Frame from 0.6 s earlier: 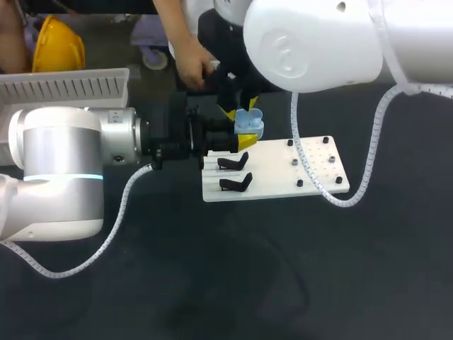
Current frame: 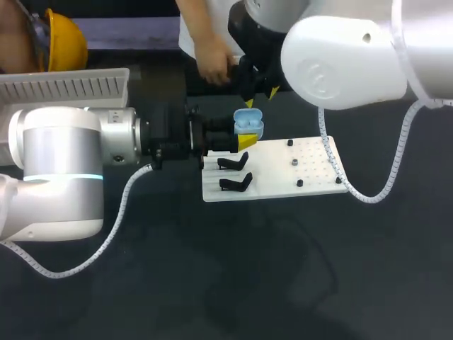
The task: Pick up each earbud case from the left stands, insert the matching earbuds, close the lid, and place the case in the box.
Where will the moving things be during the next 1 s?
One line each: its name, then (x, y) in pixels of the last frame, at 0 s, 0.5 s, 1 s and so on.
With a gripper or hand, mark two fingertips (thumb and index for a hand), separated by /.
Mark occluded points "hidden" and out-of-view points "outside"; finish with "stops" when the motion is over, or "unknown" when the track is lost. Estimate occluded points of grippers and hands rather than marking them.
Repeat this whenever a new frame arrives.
light blue earbud case: (248, 124) (248, 126) (237, 120)
human hand: (234, 65)/(226, 82) (189, 14)/(178, 30) outside
robot's left gripper: (254, 127)/(256, 136) (254, 127)/(256, 137) (242, 117)/(244, 127)
robot's right gripper: (251, 103)/(267, 95) (251, 113)/(267, 106) (264, 104)/(292, 95)

